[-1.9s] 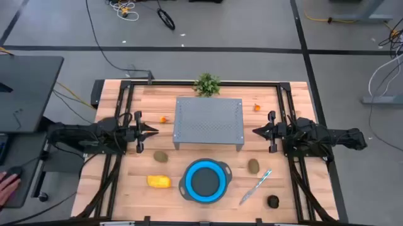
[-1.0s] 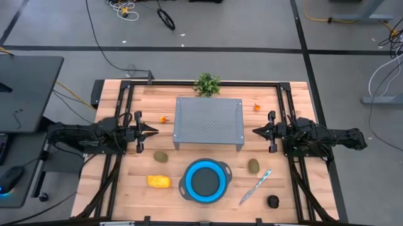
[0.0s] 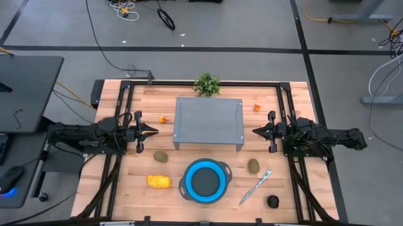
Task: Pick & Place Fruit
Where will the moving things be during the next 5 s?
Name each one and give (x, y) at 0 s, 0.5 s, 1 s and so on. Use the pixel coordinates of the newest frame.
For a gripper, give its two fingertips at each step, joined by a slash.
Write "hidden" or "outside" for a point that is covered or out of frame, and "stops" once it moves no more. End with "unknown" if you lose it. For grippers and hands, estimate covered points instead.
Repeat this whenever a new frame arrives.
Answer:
robot's left gripper: (159, 131)/(159, 133) (159, 131)/(159, 133) (159, 131)/(159, 133) (159, 131)/(159, 133) (158, 135)/(158, 137) (158, 132)/(158, 134) (158, 125)/(158, 127) (156, 122)/(155, 123) (155, 120)/(155, 121) (155, 116)/(155, 118) (153, 111)/(153, 113)
robot's right gripper: (253, 131)/(253, 130) (253, 131)/(253, 130) (253, 131)/(253, 130) (253, 131)/(253, 130) (253, 131)/(253, 130) (253, 129)/(253, 128) (254, 125)/(254, 124) (257, 122)/(257, 121) (258, 119)/(258, 118) (262, 114)/(262, 113) (264, 109)/(264, 109)

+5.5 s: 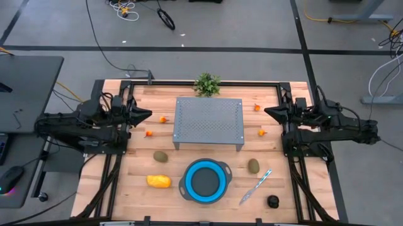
robot's left gripper: (153, 112)/(153, 114) (159, 121)/(158, 121) (163, 125)/(163, 125) (168, 132)/(168, 132) (174, 147)/(174, 147) (173, 160)/(173, 160) (165, 173)/(165, 173) (162, 177)/(162, 177) (169, 183)/(169, 183) (175, 179)/(174, 179) (178, 175)/(178, 175)
robot's right gripper: (263, 110)/(263, 110) (255, 122)/(255, 121) stops

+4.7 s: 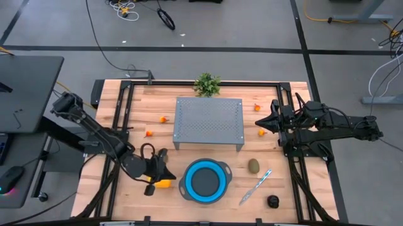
robot's left gripper: (176, 178)/(176, 178) (179, 174)/(179, 174) (176, 165)/(177, 172) (176, 160)/(180, 168) (177, 165)/(182, 172) (180, 170)/(186, 176) (181, 166)/(188, 172) (181, 166)/(187, 172) (183, 168)/(190, 175) stops

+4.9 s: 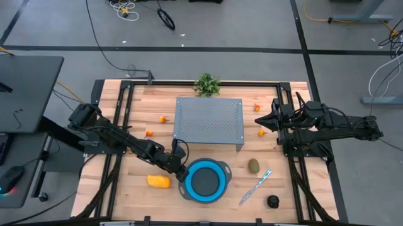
blue and gray colander: (205, 181) (204, 180) (202, 186) (202, 187) (202, 188) (202, 189) (203, 187) (200, 183) (198, 176) (196, 166) (192, 151)
robot's left gripper: (184, 171)/(188, 174) (185, 172)/(187, 174) (186, 173)/(187, 174) (187, 174)/(188, 175) (187, 175)/(188, 175) (186, 176)/(187, 176) (187, 174)/(187, 174) (184, 171)/(185, 172) (181, 162)/(182, 162) (179, 153)/(179, 154) (174, 138)/(174, 139)

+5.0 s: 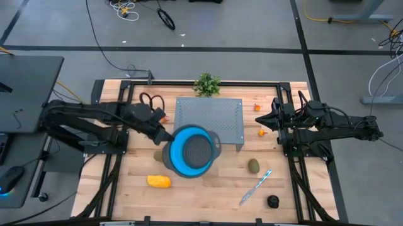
blue and gray colander: (192, 151) (192, 135) (193, 129) (195, 123) (198, 117) (202, 113) (206, 113) (207, 111) (207, 112) (207, 114) (205, 115)
robot's left gripper: (174, 138)/(174, 139) (173, 124)/(174, 124) (174, 120)/(174, 121) (174, 117)/(175, 117) (177, 110)/(178, 110) (180, 106)/(181, 106) (185, 108)/(186, 108) (186, 105)/(187, 105) (187, 108)/(187, 108) stops
robot's right gripper: (255, 120)/(255, 120) (255, 120)/(255, 119) (256, 116)/(256, 115) (264, 112)/(264, 112) (269, 111)/(269, 110) stops

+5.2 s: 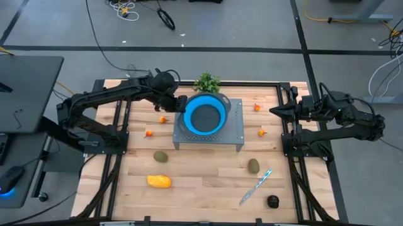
robot's left gripper: (184, 112)/(185, 112) (187, 109)/(189, 109) (186, 109)/(191, 109) (182, 100)/(187, 101) (183, 98)/(185, 99) (187, 91)/(187, 91) (190, 94)/(190, 94) (186, 102)/(186, 102) (176, 99)/(177, 100) (174, 100)/(174, 100) (171, 99)/(171, 100)
robot's right gripper: (268, 111)/(268, 110) (268, 111)/(268, 110) (268, 111)/(268, 110) (268, 111)/(268, 110) (268, 111)/(268, 110) (268, 111)/(268, 110) (268, 111)/(268, 110) (266, 112)/(266, 111) (260, 111)/(260, 111) (259, 111)/(259, 110) (260, 102)/(260, 101)

